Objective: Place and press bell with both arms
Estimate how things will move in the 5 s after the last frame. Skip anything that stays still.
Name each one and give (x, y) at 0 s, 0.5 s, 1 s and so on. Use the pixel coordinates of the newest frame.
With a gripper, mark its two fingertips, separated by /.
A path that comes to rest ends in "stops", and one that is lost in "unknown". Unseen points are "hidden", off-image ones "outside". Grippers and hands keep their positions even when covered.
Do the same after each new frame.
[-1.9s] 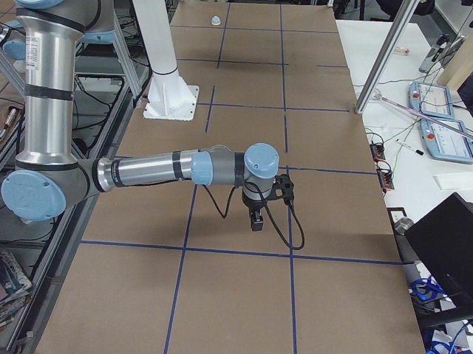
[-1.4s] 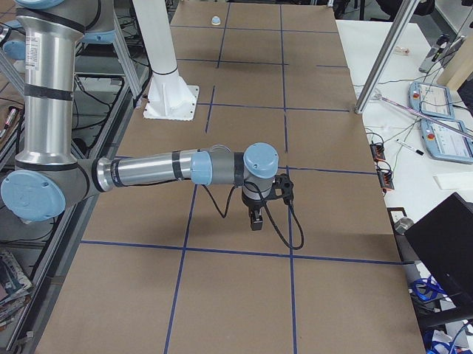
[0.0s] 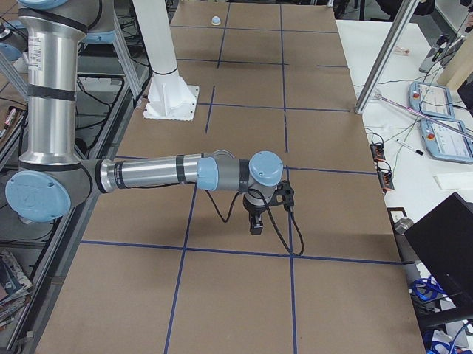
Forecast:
small white and blue bell: (216, 21) (216, 21) (216, 21) (216, 21) (216, 21) (216, 21) (216, 21) (217, 21) (218, 21) (222, 20) (238, 26)
robot's left gripper: outside/(244, 1) (239, 4)/(236, 10) (227, 12)/(224, 17) (222, 16)/(217, 21) (219, 18)/(214, 23) (218, 20)/(213, 24) (217, 20)/(212, 25) (217, 21)/(212, 25) (218, 23)/(214, 26) (222, 26)/(218, 27) (235, 25)/(231, 26)

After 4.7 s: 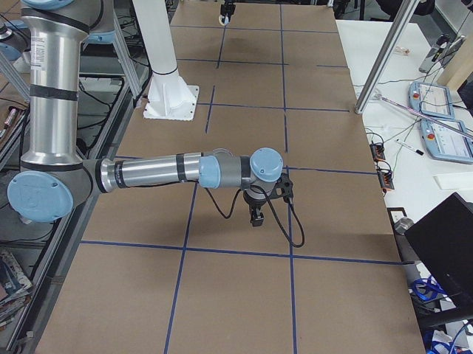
small white and blue bell: (224, 20) (249, 31) (266, 45) (266, 65) (267, 85) (268, 100) (269, 102) (271, 103) (271, 106) stops
robot's left gripper: (226, 25)/(221, 25) (248, 30)/(244, 30) (270, 45)/(266, 45) (276, 73)/(271, 75) (271, 94)/(267, 98) (273, 99)/(269, 104) (274, 102)/(270, 106) (275, 102)/(271, 107) (276, 101)/(271, 107) (277, 98)/(272, 105) (290, 85)/(286, 91)
robot's right gripper: (248, 197)/(253, 221) (249, 197)/(253, 221) (250, 198)/(255, 222) (251, 198)/(256, 222) (253, 196)/(258, 220) (253, 195)/(259, 219) (254, 194)/(259, 218) (253, 194)/(259, 218) (253, 194)/(259, 218) (253, 194)/(259, 217) (261, 182)/(265, 204)

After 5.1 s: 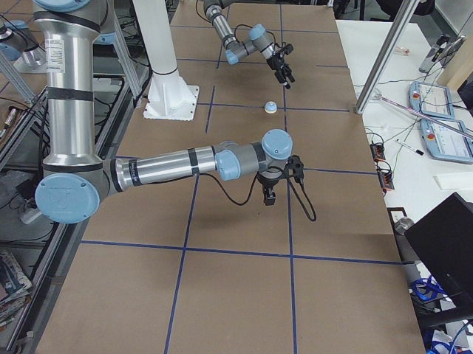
robot's left gripper: (294, 81)/(291, 87) (300, 54)/(298, 60) (297, 31)/(293, 39) (291, 21)/(287, 29) (291, 15)/(285, 23) (290, 15)/(285, 23) (290, 15)/(285, 22) (287, 15)/(282, 23) (281, 12)/(277, 19) (275, 1)/(272, 7) outside
robot's right gripper: (264, 175)/(268, 196) (273, 131)/(273, 149) (271, 95)/(267, 108) (274, 96)/(273, 97) (273, 102)/(273, 102) (270, 104)/(270, 104) (273, 96)/(273, 96) (276, 95)/(276, 95) (284, 118)/(284, 118) (283, 160)/(281, 174) (270, 205)/(271, 229)

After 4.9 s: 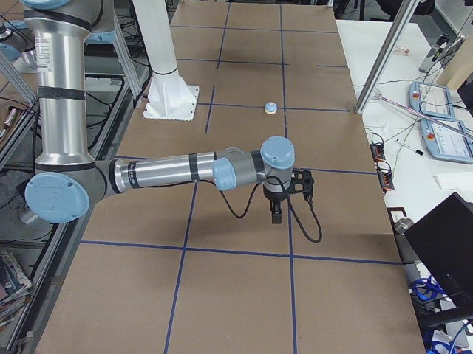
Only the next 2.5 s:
robot's left gripper: outside outside outside outside outside outside/(257, 2)
robot's right gripper: (275, 195)/(276, 219) (259, 212)/(260, 237) (254, 215)/(256, 240) (252, 215)/(254, 240) (249, 217)/(251, 242) (248, 218)/(250, 243)

